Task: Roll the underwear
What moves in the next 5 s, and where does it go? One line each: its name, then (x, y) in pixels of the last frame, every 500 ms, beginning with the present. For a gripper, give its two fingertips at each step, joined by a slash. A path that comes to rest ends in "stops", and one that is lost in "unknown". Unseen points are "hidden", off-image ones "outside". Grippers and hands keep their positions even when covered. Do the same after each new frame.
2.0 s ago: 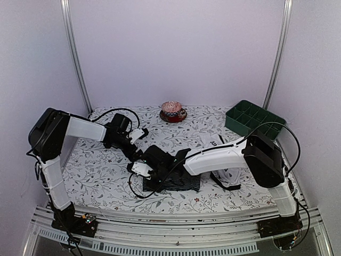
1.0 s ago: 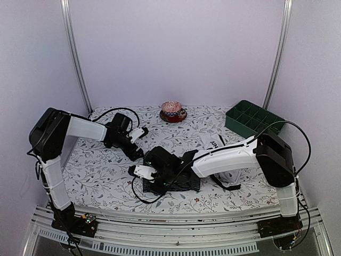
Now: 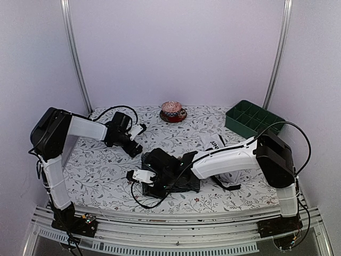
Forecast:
dark striped underwear: (170, 175) (170, 175) (170, 175) (170, 176) (170, 176) (169, 177) (169, 177) (168, 179) stops
robot's left gripper: (129, 139)/(140, 151) (137, 138)/(146, 154) (148, 160)/(152, 180) (148, 165)/(149, 185) (147, 165)/(148, 186) (148, 161)/(148, 183) (151, 183)/(149, 193) (149, 183)/(146, 196) (148, 163)/(146, 184) (148, 158)/(149, 162) (143, 158)/(145, 163)
robot's right gripper: (144, 195)/(146, 189) (171, 191)/(174, 183) (187, 185)/(191, 180) (191, 190)/(195, 185) (192, 192)/(195, 187) (189, 184)/(193, 178) (195, 191)/(198, 187) (194, 194)/(197, 189) (192, 164)/(197, 161) (197, 172)/(199, 171) (199, 171)/(200, 170)

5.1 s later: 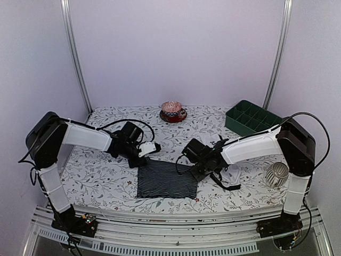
robot's left gripper: (143, 156)/(145, 163) (135, 138)/(140, 159) (136, 175)/(133, 196) (141, 185)/(137, 201) (143, 190)/(141, 198) (141, 193)/(141, 193) (143, 185)/(143, 186) (142, 184)/(142, 184) (140, 181)/(140, 181) (138, 182)/(138, 182) (135, 184)/(135, 184)
robot's right gripper: (199, 171)/(200, 170) (196, 165)/(206, 157) (198, 175)/(208, 164) (200, 177)/(208, 165) (199, 178)/(207, 166) (189, 195)/(196, 176) (168, 203)/(171, 182) (157, 201)/(160, 181) (172, 193)/(175, 182) (185, 194)/(187, 187) (187, 197)/(188, 196)

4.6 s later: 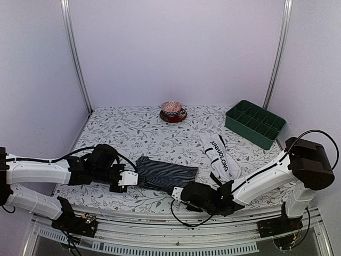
dark striped underwear: (166, 178) (164, 181) (161, 184) (160, 185) (159, 182) (159, 180) (159, 178) (159, 176) (159, 175) (157, 174) (156, 173)
robot's left gripper: (137, 182)/(137, 182) (135, 183)/(135, 184) (130, 186)/(130, 186) (133, 179)/(133, 179) (135, 170)/(135, 170) (135, 168)/(135, 169) (140, 163)/(140, 164) (141, 161)/(141, 162) (141, 160)/(141, 163) (134, 138)/(138, 159) (136, 150)/(140, 166)
robot's right gripper: (186, 194)/(189, 188) (185, 199)/(186, 198) (181, 208)/(181, 207) (183, 206)/(183, 205) (184, 196)/(185, 196) (183, 198)/(183, 198) (185, 191)/(185, 190) (184, 189)/(185, 187) (182, 185)/(184, 184) (181, 182)/(182, 181) (179, 179)/(180, 178)

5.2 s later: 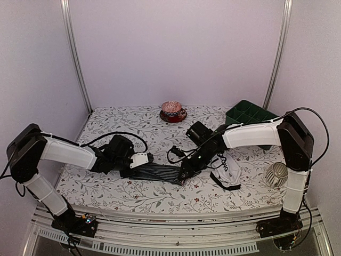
dark striped underwear: (156, 173) (153, 173) (150, 172) (152, 171) (156, 168) (154, 169) (149, 171) (150, 170) (150, 170) (150, 167) (150, 166)
robot's left gripper: (135, 157)/(138, 170) (133, 153)/(135, 168) (135, 143)/(135, 166) (151, 151)/(150, 173) (142, 154)/(142, 175) (134, 150)/(134, 171) (132, 149)/(131, 170) (140, 136)/(143, 158) (141, 136)/(145, 156) (137, 134)/(143, 153) (130, 133)/(136, 150)
robot's right gripper: (180, 179)/(181, 178) (177, 180)/(178, 179) (170, 183)/(171, 183) (172, 180)/(173, 180) (181, 170)/(182, 170) (178, 173)/(179, 173) (164, 184)/(166, 184) (168, 178)/(170, 178) (172, 177)/(174, 177) (174, 173)/(176, 173) (175, 172)/(175, 172)

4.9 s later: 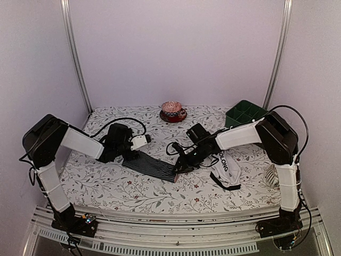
dark striped underwear: (150, 166) (150, 166) (150, 166) (151, 167) (154, 165) (155, 164) (155, 163) (155, 161) (154, 160) stops
robot's left gripper: (132, 133)/(138, 150) (127, 133)/(133, 150) (133, 118)/(143, 137) (147, 147)/(151, 166) (148, 146)/(153, 163) (149, 146)/(153, 163) (148, 145)/(152, 162) (142, 140)/(148, 159) (140, 137)/(146, 156) (133, 126)/(142, 143) (130, 138)/(136, 151)
robot's right gripper: (175, 172)/(175, 172) (175, 172)/(176, 172) (175, 172)/(176, 172) (176, 172)/(176, 172) (178, 170)/(179, 170) (178, 163)/(179, 163) (179, 162)/(181, 161) (179, 161)/(184, 160) (183, 155)/(190, 154) (173, 151)/(177, 150) (171, 165)/(175, 164)

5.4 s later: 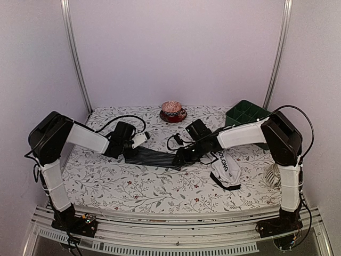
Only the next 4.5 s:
dark striped underwear: (152, 158) (153, 158) (154, 157) (156, 159) (161, 160) (170, 156) (170, 156) (172, 156) (174, 155) (176, 154)
robot's left gripper: (129, 138)/(135, 150) (128, 130)/(137, 147) (117, 122)/(128, 137) (119, 131)/(127, 148) (133, 146)/(137, 165) (144, 167)/(142, 189) (149, 162)/(143, 183) (157, 160)/(151, 173) (157, 170)/(156, 172) (168, 172)/(168, 173)
robot's right gripper: (174, 163)/(178, 163) (171, 158)/(177, 157) (169, 169)/(186, 160) (181, 176)/(199, 166) (188, 161)/(206, 154) (196, 141)/(214, 134) (200, 159)/(218, 147) (206, 161)/(222, 146) (192, 190)/(202, 166) (187, 204)/(190, 182)

